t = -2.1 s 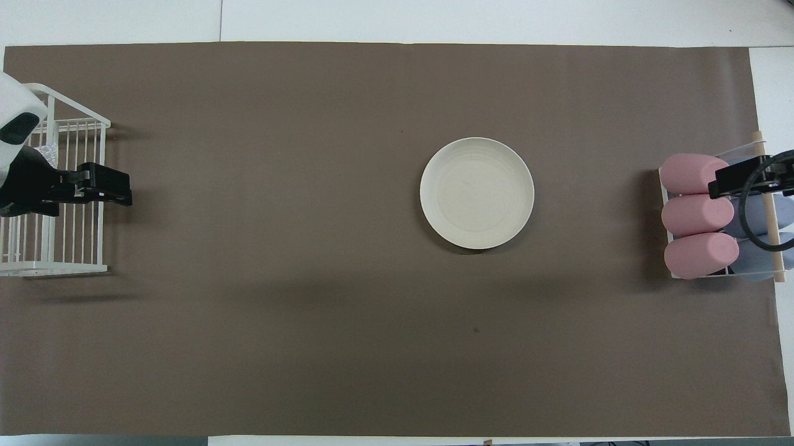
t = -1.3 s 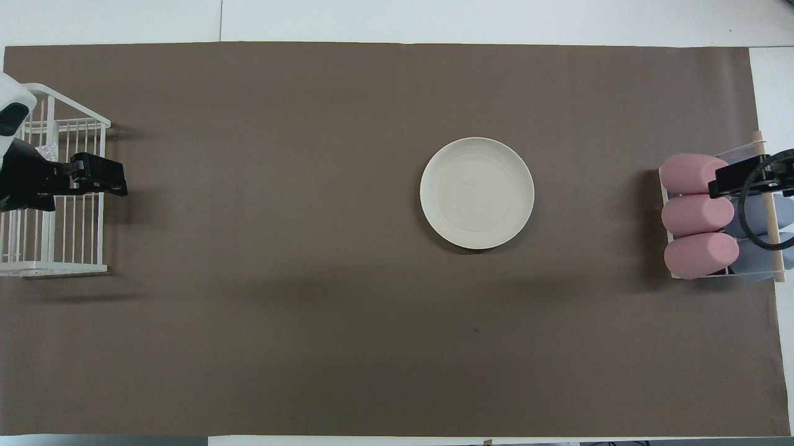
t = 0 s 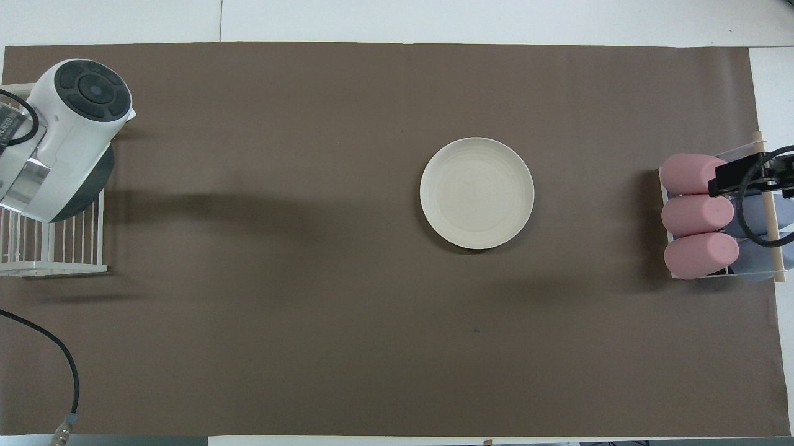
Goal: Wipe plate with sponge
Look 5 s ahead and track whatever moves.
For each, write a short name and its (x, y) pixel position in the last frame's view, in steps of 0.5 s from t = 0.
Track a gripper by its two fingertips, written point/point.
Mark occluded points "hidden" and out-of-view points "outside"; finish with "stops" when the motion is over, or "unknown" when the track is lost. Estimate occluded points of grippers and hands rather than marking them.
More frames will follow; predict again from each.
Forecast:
silver mesh sponge: hidden hidden hidden hidden (68, 189) (129, 201) (248, 225) (332, 261) (363, 284) stops
robot's left gripper: (71, 158)/(6, 144) (60, 159)/(11, 148) (39, 155)/(34, 154) (43, 153)/(39, 152) (84, 163)/(80, 163) (158, 169)/(155, 171) (250, 181)/(249, 184) (317, 233)/(316, 235) (352, 262)/(352, 264) stops
robot's right gripper: (782, 190)/(713, 188) (782, 193)/(712, 188) (782, 193)/(712, 188) (780, 194)/(710, 187) (766, 208)/(704, 173) (728, 226)/(687, 167) (649, 257)/(625, 187) (554, 275)/(543, 202) (413, 302)/(420, 230) (382, 308)/(393, 239) (368, 332)/(376, 265)

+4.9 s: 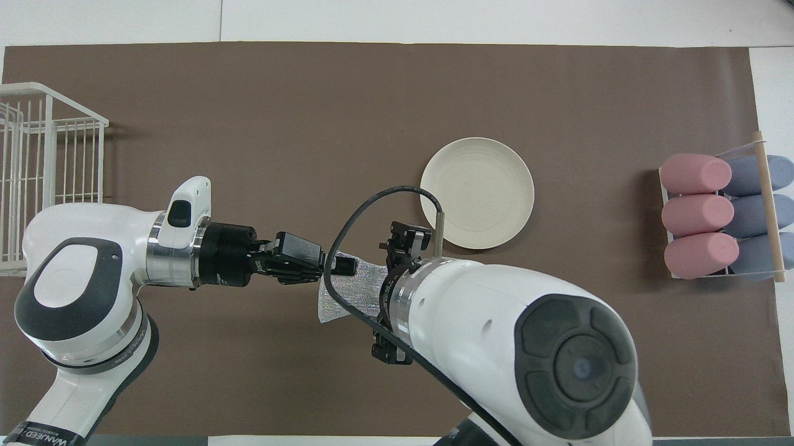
silver mesh sponge: (362, 287) (351, 290) (350, 291) (354, 288) (437, 238) (445, 226) (448, 227) (448, 220) (448, 214) (455, 212) (474, 205)
robot's left gripper: (353, 266)/(353, 267) (353, 268)/(353, 270) (353, 271)/(353, 273) (350, 272)/(345, 282) (311, 242)/(291, 258) (272, 225)/(235, 239) (222, 223)/(176, 232) (205, 224)/(154, 230) (201, 224)/(151, 230) stops
robot's right gripper: (374, 320)/(384, 253) (368, 314)/(370, 282) (369, 297)/(370, 288) (372, 296)/(372, 288) (455, 236)/(454, 230) (459, 219)/(458, 214) (463, 219)/(461, 214) (501, 202)/(499, 198) (455, 210)/(453, 206) (474, 200)/(472, 196) (486, 195)/(484, 192)

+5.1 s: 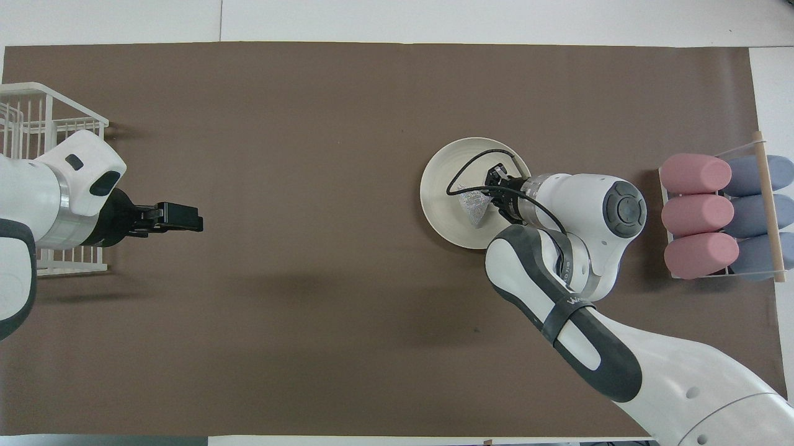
silver mesh sponge: (476, 204) (452, 211) (444, 208) (476, 228) (435, 264) (394, 272) (390, 272) (390, 271) (390, 272) (401, 273) (391, 272)
robot's left gripper: (198, 223)/(147, 230) (198, 223)/(147, 230) (199, 223)/(148, 230) (243, 216)/(208, 237) (296, 207)/(276, 241) (348, 225)/(332, 254) (371, 250)/(352, 265) (387, 259)/(370, 271) (387, 268)/(386, 269) (386, 270)/(385, 271) (378, 269)/(377, 270)
robot's right gripper: (485, 196)/(483, 192) (461, 205)/(460, 201) (458, 205)/(456, 200) (497, 215)/(494, 209) (458, 264)/(457, 257) (415, 277)/(414, 270) (417, 274)/(416, 267) (417, 274)/(416, 267) (417, 273)/(416, 266) (431, 274)/(426, 252) (558, 267)/(512, 215)

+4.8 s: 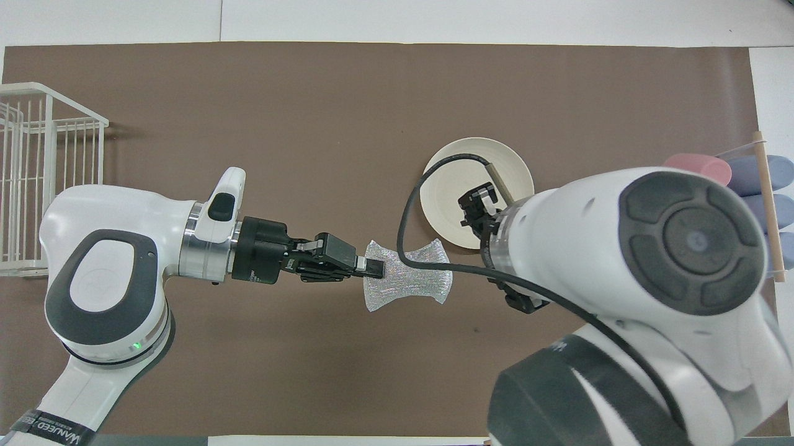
silver mesh sponge: (408, 274) (368, 269) (324, 261) (239, 246) (126, 231) hidden hidden hidden hidden hidden hidden
robot's left gripper: (382, 269)/(381, 269) (357, 269)/(356, 269) (298, 255)/(296, 255) (220, 236)/(218, 236) (119, 218)/(116, 218) outside outside (18, 176)/(15, 176) (34, 174)/(18, 177) (65, 165)/(0, 174) (73, 146)/(8, 163)
robot's right gripper: (491, 272)/(468, 223) (637, 242)/(579, 206) (705, 221)/(640, 206) (739, 198)/(672, 198) (772, 204)/(704, 210) (791, 213)/(724, 217) stops

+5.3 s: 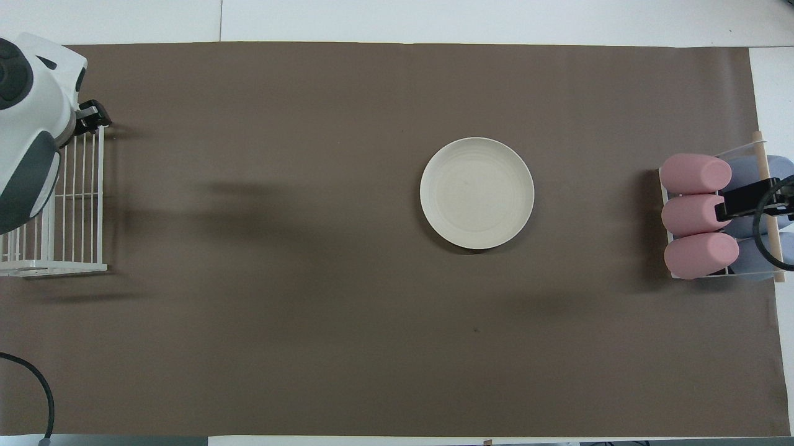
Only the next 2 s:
robot's left gripper: (85, 128)/(20, 149) (86, 144)/(20, 167) (113, 208)/(42, 216) (116, 234)/(48, 240) (134, 226)/(65, 228)

